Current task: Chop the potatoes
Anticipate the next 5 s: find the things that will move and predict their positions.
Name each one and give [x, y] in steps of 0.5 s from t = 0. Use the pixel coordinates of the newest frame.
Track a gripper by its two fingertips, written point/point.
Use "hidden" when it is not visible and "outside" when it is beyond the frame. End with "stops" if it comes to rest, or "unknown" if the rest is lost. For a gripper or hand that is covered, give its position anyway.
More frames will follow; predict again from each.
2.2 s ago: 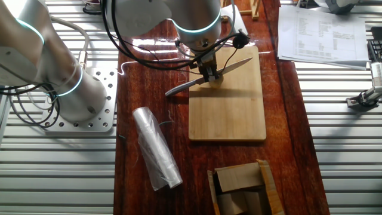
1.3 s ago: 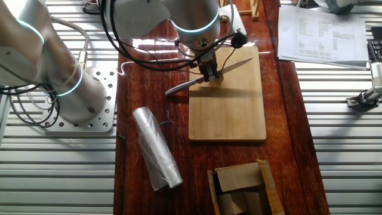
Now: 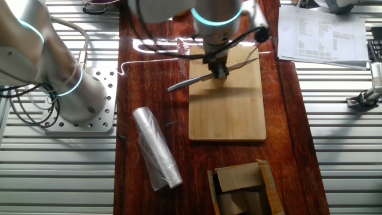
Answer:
steel kitchen knife: [212, 75] [214, 73] [214, 73] [215, 74] [218, 77] stops
yellow potato: [219, 78] [221, 76] [221, 76] [223, 77] [226, 79] stops
gripper: [215, 74]/[215, 74] [219, 73]/[219, 73] [219, 72]/[219, 72] [220, 73]/[220, 73] [224, 75]/[224, 75] [224, 77]/[224, 78] [227, 77]/[227, 77] stops

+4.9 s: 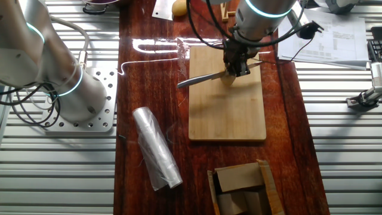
gripper: [227, 75]/[227, 75] [228, 78]/[228, 78] [228, 76]/[228, 76] [228, 76]/[228, 76] [227, 77]/[228, 77] [226, 74]/[228, 79] [220, 73]/[222, 78] [215, 73]/[217, 78] stops

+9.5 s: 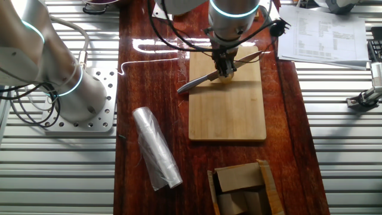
gripper: [219, 70]/[221, 75] [218, 66]/[220, 72] [217, 66]/[219, 71] [217, 65]/[219, 71] [216, 62]/[221, 72] [216, 63]/[220, 73] [218, 67]/[220, 73] [219, 70]/[219, 70] [219, 69]/[221, 73] stops

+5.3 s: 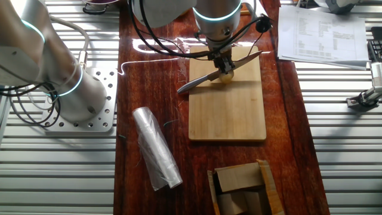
gripper: [220, 67]/[222, 72] [221, 66]/[223, 71] [222, 69]/[222, 69] [223, 68]/[223, 68] [225, 68]/[225, 68] [225, 67]/[225, 67] [224, 67]/[224, 67] [225, 70]/[225, 70] [226, 73]/[227, 73] stops

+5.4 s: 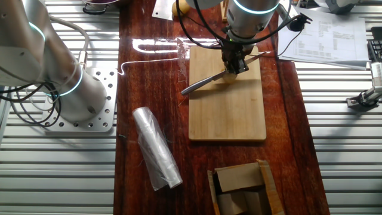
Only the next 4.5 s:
gripper: [228, 73]/[228, 73] [228, 73]/[228, 73] [228, 73]/[228, 73] [227, 71]/[228, 74] [227, 71]/[229, 74] [227, 71]/[229, 74] [227, 71]/[229, 74] [222, 67]/[225, 72] [221, 64]/[224, 69] [221, 61]/[224, 66]

